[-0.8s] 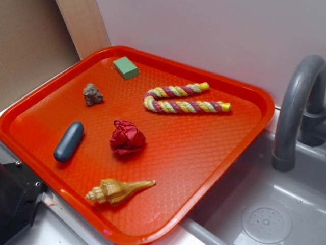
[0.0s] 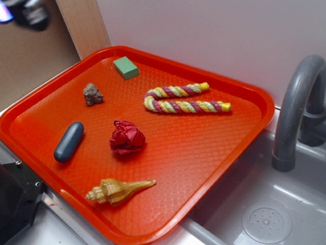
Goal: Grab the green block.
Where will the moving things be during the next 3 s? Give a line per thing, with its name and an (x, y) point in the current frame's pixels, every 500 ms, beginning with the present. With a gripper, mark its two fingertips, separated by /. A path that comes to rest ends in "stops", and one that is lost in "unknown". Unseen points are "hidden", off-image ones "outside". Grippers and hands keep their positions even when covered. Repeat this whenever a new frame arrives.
green block: (126, 68) (126, 68) (126, 68) (127, 68) (127, 67) (122, 69) (117, 64)
robot's right gripper: (15, 19)/(43, 23) (77, 14)/(115, 6) (102, 45)/(137, 39) (117, 71)/(148, 69) (116, 72)/(142, 69) (116, 72)/(139, 70) (116, 64)/(140, 66)

